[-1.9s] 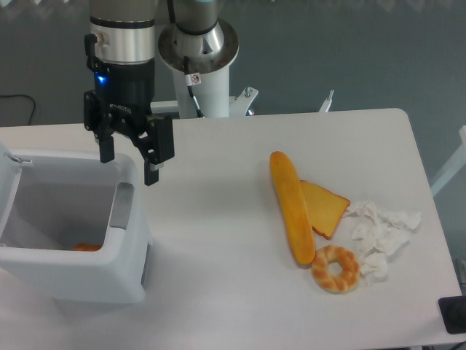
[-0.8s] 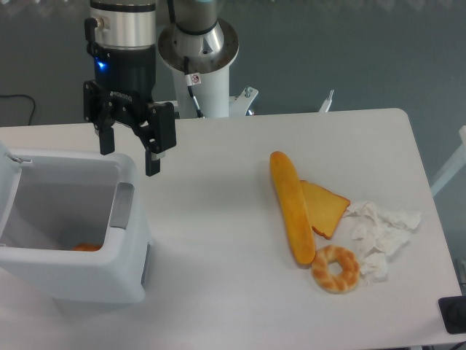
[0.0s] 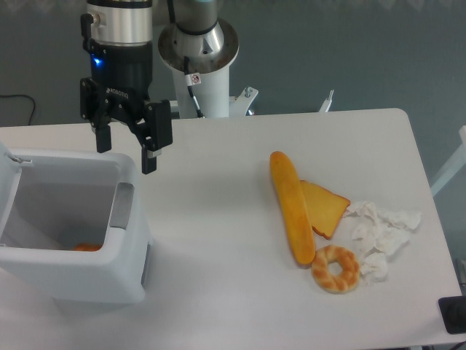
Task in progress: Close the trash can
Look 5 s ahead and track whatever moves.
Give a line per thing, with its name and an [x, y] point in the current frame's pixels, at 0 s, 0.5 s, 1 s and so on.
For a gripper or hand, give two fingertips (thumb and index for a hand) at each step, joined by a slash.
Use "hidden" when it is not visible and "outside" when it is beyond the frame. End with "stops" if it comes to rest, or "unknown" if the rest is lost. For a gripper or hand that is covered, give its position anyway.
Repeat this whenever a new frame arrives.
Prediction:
gripper: [147, 171]/[106, 152] [145, 170]/[99, 152] [109, 158]/[49, 140] [72, 125]/[10, 102] [16, 104]/outside outside outside outside outside outside outside

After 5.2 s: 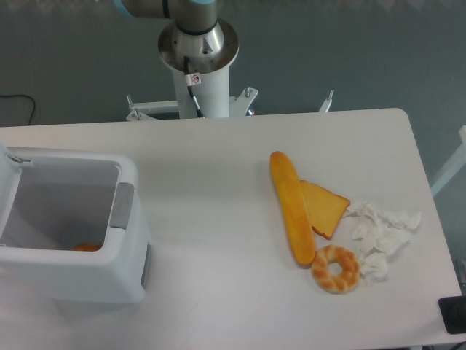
white trash can lid: [3, 188] [3, 188] [3, 188] [3, 188] [3, 188] [3, 188] [3, 185] [3, 178] [12, 181] [26, 187] [32, 190]
gripper: outside outside outside outside outside outside outside outside outside [8, 180]/outside [22, 185]/outside

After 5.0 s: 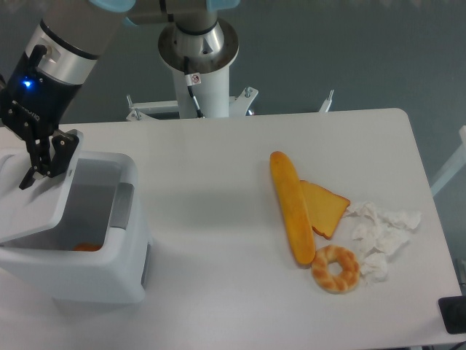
white trash can lid: [32, 190] [35, 191] [41, 194] [46, 198] [49, 199] [50, 200] stops
gripper: [22, 185]/outside [28, 188]/outside [47, 194]/outside [63, 198]/[14, 163] [67, 197]/[15, 165] [72, 198]/[19, 168] [78, 199]/[24, 170] [80, 200]/[26, 171] [83, 201]/[29, 173] [86, 202]/[31, 174] [87, 203]/[33, 175]

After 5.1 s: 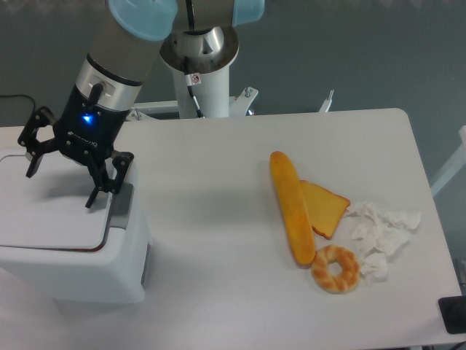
gripper: [87, 203]/[33, 175] [88, 203]/[33, 176] [88, 203]/[34, 176] [89, 203]/[34, 176] [93, 206]/[38, 180] [96, 208]/[41, 182] [96, 208]/[41, 182] [95, 208]/[41, 182] [98, 207]/[44, 181] [91, 201]/[33, 176] [121, 188]/[63, 160]

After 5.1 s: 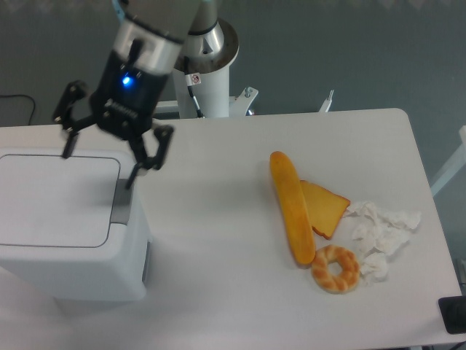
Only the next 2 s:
white trash can lid: [55, 201] [55, 201] [43, 196] [3, 183] [2, 187]
human hand: outside [72, 284]/[104, 230] [64, 266]/[92, 207] [53, 268]/[76, 212] [47, 277]/[47, 235]
gripper: [124, 185]/[67, 157] [200, 148]/[145, 129] [252, 128]/[210, 114] [258, 126]/[224, 108] [255, 126]/[222, 108]

